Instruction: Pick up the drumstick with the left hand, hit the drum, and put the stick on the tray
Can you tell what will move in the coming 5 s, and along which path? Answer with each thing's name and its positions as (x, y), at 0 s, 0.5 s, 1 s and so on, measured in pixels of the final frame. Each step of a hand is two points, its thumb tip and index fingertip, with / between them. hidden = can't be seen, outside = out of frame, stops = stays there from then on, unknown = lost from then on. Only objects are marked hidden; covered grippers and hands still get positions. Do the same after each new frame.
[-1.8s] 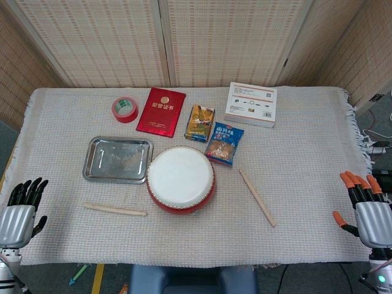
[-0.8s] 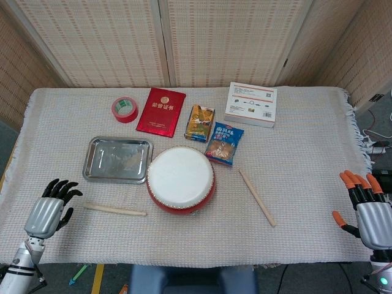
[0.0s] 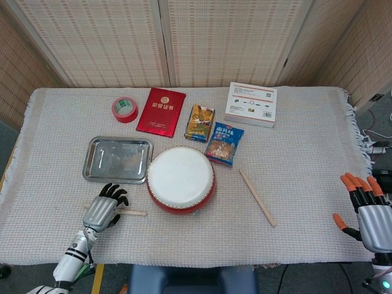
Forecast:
wooden drumstick: (115, 209) (115, 209) (115, 209) (117, 208) (119, 209) (118, 210) (114, 208) (108, 204) (113, 199) (121, 202) (126, 207)
left robot hand: (118, 216)/(127, 205) (121, 217)/(129, 207) (123, 216)/(130, 209) (125, 216)/(130, 210) (122, 217)/(125, 209) (117, 215)/(117, 206) (113, 212)/(113, 203) (112, 202)/(110, 195) (122, 200)/(117, 192) (131, 204)/(126, 196) (137, 211)/(131, 201)
right robot hand: (334, 215)/(342, 177) (336, 216)/(344, 178) (336, 217)/(345, 179) (336, 217)/(344, 179) (334, 217)/(342, 179) (333, 218)/(341, 180) (334, 219)/(342, 181) (336, 220)/(345, 182) (338, 220)/(347, 182) stops

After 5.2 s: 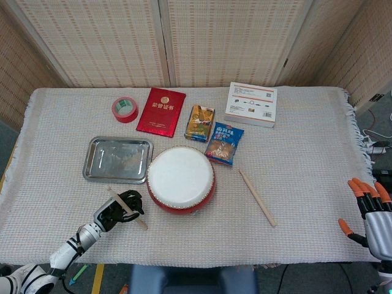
wooden drumstick: (127, 208) (129, 210) (127, 216) (132, 223) (134, 222) (134, 222) (135, 216) (123, 198) (150, 179) (154, 170) (153, 171)
left robot hand: (138, 214)/(132, 204) (140, 216)/(131, 211) (146, 224)/(134, 219) (153, 232)/(140, 230) (156, 233)/(141, 231) (156, 231)/(140, 231) (150, 224)/(137, 230) (138, 202)/(124, 205) (136, 178)/(130, 175) (141, 170)/(137, 167) (141, 171)/(136, 168)

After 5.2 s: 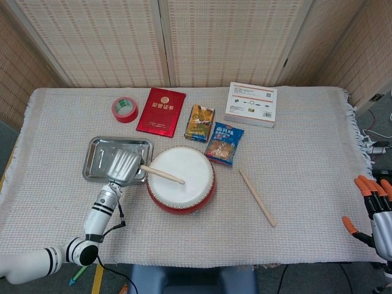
wooden drumstick: (153, 171) (149, 170) (149, 170) (149, 167) (147, 166) (147, 163) (147, 167) (147, 169) (148, 167) stops
left robot hand: (140, 171)/(135, 168) (137, 170)/(132, 167) (137, 170)/(132, 167) (135, 167)/(130, 164) stops

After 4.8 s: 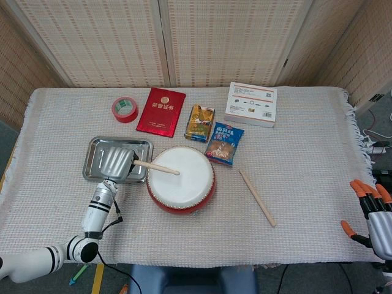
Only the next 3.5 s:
wooden drumstick: (148, 165) (150, 166) (144, 168) (121, 145) (118, 146) (126, 151) (128, 151) (130, 153)
left robot hand: (134, 167)/(129, 164) (135, 167)/(130, 164) (130, 167)/(126, 164) (110, 149)/(105, 144) (108, 150)/(104, 146) (115, 154)/(111, 148) (119, 156)/(120, 132) (117, 158)/(121, 129)

